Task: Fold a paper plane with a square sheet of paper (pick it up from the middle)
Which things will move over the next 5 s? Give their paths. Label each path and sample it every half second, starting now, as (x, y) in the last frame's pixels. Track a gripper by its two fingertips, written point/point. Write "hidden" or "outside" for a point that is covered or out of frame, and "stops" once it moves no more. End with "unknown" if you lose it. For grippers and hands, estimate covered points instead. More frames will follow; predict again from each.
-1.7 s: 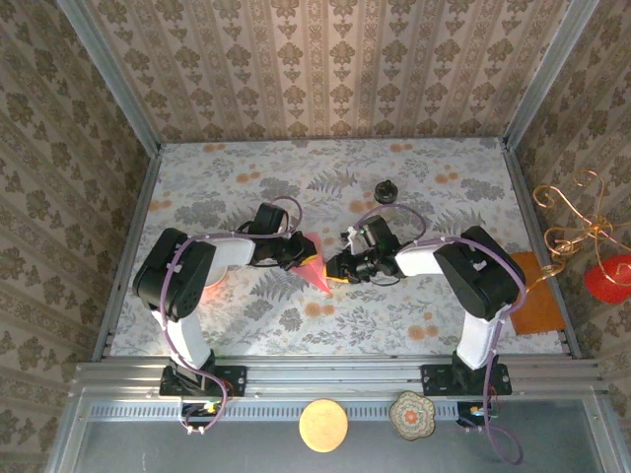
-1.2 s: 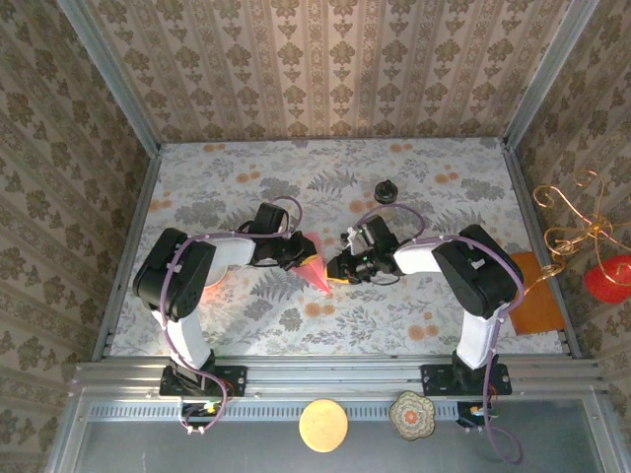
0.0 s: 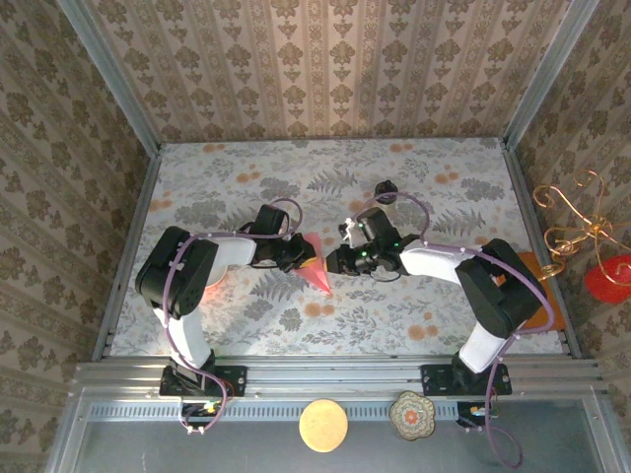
robot's right gripper: (325, 267)/(329, 268) (319, 279)/(322, 279) (321, 282)/(324, 283) (321, 284)/(324, 284) (321, 283)/(325, 283) (325, 270)/(327, 271) (323, 283)/(325, 283) (324, 287)/(326, 288) (325, 289)/(327, 289) (326, 289)/(328, 289) (329, 276)/(333, 277)

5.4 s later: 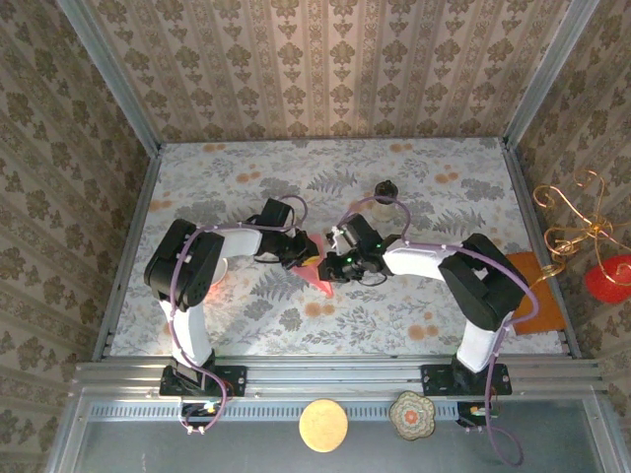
robot's left gripper: (316, 258)/(319, 256) (315, 259)/(318, 257) (315, 259)/(317, 258) (315, 259)/(316, 258) (315, 259)/(317, 257) (315, 252)/(318, 251) (319, 266)/(321, 265) (311, 257)/(313, 256) (289, 235)/(291, 234) (275, 216)/(283, 212) (276, 248)/(291, 238)
robot's right gripper: (320, 275)/(322, 276) (322, 280)/(325, 280) (330, 289)/(331, 289) (339, 290)/(341, 290) (324, 277)/(325, 277) (325, 277)/(326, 277) (326, 277)/(327, 277) (328, 278)/(329, 278) (328, 278)/(329, 278) (322, 257)/(332, 257) (325, 255)/(334, 256)

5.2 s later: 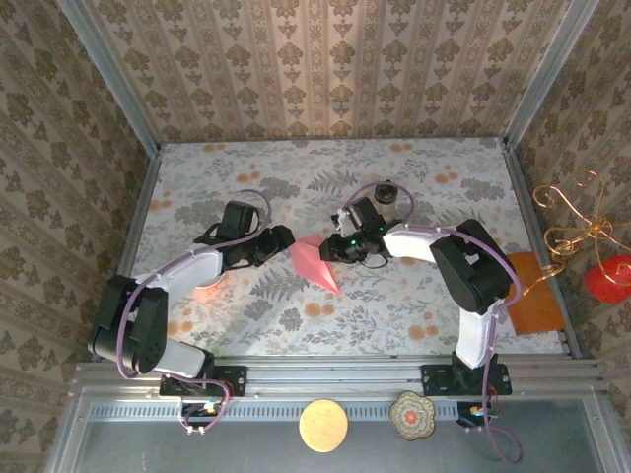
pink folded paper: (314, 259) (313, 259) (314, 234) (315, 213) (317, 203) (322, 201) (313, 204) (293, 212) (296, 227) (306, 239) (310, 244)
robot's left gripper: (276, 251)/(292, 240) (276, 250)/(294, 237) (299, 234)/(313, 225) (315, 223)/(322, 218) (324, 222)/(327, 220) (325, 219)/(326, 219) (315, 223)/(316, 223) (300, 227)/(302, 228) (293, 242)/(294, 243) (296, 249)/(299, 252) (307, 255)/(316, 261)
robot's right gripper: (321, 256)/(329, 256) (317, 253)/(318, 253) (323, 221)/(323, 221) (328, 202)/(328, 202) (329, 196)/(329, 197) (332, 197)/(333, 198) (358, 195)/(366, 202) (394, 216)/(411, 223) (410, 227)/(427, 236) stops

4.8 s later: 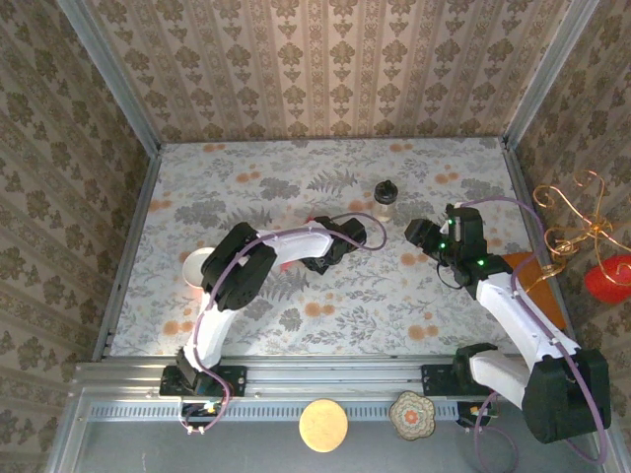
pink folded paper: (310, 244) hidden (314, 246) (316, 248) (317, 250) (318, 251) (318, 251) (318, 251) (319, 251) (322, 251) (335, 252)
robot's left gripper: (298, 252)/(304, 257) (329, 263)/(343, 269) (301, 255)/(317, 254) (294, 251)/(309, 249) (298, 256)/(309, 252) (300, 263)/(308, 259) (300, 263)/(308, 258) (300, 264)/(308, 259) (300, 264)/(308, 259) (296, 259)/(308, 254) (307, 256)/(328, 262)
robot's right gripper: (412, 227)/(429, 237) (410, 228)/(427, 239) (400, 228)/(416, 239) (389, 234)/(405, 245) (355, 252)/(371, 262) (329, 261)/(339, 268) (327, 262)/(335, 268) (320, 255)/(326, 261) (324, 257)/(328, 261) (328, 257)/(329, 257) (344, 255)/(345, 256)

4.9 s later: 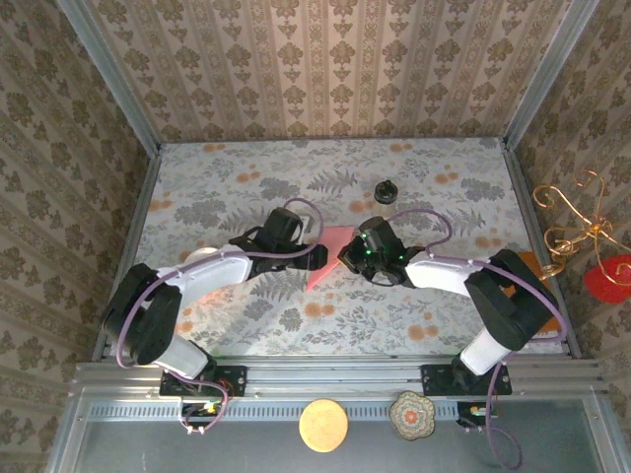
pink folded paper: (332, 252) (344, 252) (348, 252) (349, 253) (348, 259) stops
robot's left gripper: (303, 253)/(324, 256) (325, 261)/(339, 274) (331, 263)/(340, 275) (336, 267)/(342, 276) (337, 270)/(339, 273) stops
robot's right gripper: (341, 255)/(342, 256) (353, 257)/(353, 257) (356, 255)/(356, 256) (355, 256)/(356, 257) (357, 245)/(369, 263) (367, 244)/(384, 257) (368, 251)/(386, 261) (361, 256)/(379, 265) (357, 254)/(375, 262) stops

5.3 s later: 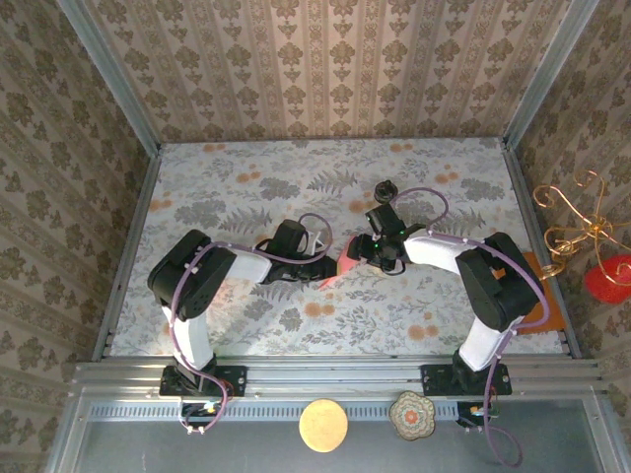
robot's left gripper: (339, 272)/(340, 272) (334, 272)/(339, 271) (325, 272)/(337, 272) stops
robot's right gripper: (355, 253)/(374, 260) (356, 254)/(375, 260) (356, 253)/(375, 260) (356, 253)/(375, 260) (356, 254)/(375, 260) (357, 254)/(375, 260) (358, 254)/(375, 260) (361, 251)/(379, 258) (344, 253)/(350, 255) stops

